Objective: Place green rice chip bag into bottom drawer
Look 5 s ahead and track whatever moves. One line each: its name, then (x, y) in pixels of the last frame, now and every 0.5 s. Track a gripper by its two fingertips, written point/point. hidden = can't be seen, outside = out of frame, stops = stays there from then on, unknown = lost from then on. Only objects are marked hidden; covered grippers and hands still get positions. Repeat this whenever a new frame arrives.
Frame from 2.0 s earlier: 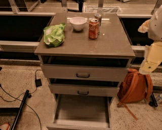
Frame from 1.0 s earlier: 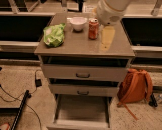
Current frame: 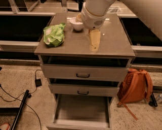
green rice chip bag: (54, 35) (54, 35) (54, 35) (54, 35) (54, 35) (53, 35) (52, 35) (52, 28) (52, 22) (59, 28) (58, 30)
robot gripper with yellow fingers: (94, 51)/(76, 20) (81, 43)/(64, 16) (71, 40)/(58, 20) (65, 42)/(51, 22) (61, 43)/(47, 25) (59, 45)/(46, 29) (56, 46)/(46, 35) (58, 40)/(49, 31) (59, 35)/(51, 27) (67, 42)/(59, 35) (68, 44)/(59, 36)

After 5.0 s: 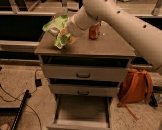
green rice chip bag: (58, 30) (57, 37) (65, 46) (76, 56) (78, 64) (75, 82) (75, 85) (84, 95) (93, 105) (92, 107) (92, 109)
robot gripper with yellow fingers: (68, 44)/(59, 36) (70, 50)/(62, 43) (79, 58)/(71, 53) (92, 67)/(83, 63) (94, 74)/(87, 72) (89, 88)/(84, 89) (89, 89)/(84, 91) (97, 100)/(92, 101) (104, 110)/(100, 110) (103, 112)/(99, 113) (103, 114)/(99, 115)

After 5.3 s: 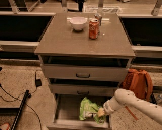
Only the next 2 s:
green rice chip bag: (92, 111) (91, 111) (91, 111) (91, 112) (92, 115)
robot gripper with yellow fingers: (102, 116)/(98, 116) (101, 115)/(97, 116) (100, 116)/(96, 116) (101, 117)/(95, 116) (103, 120)/(93, 116)

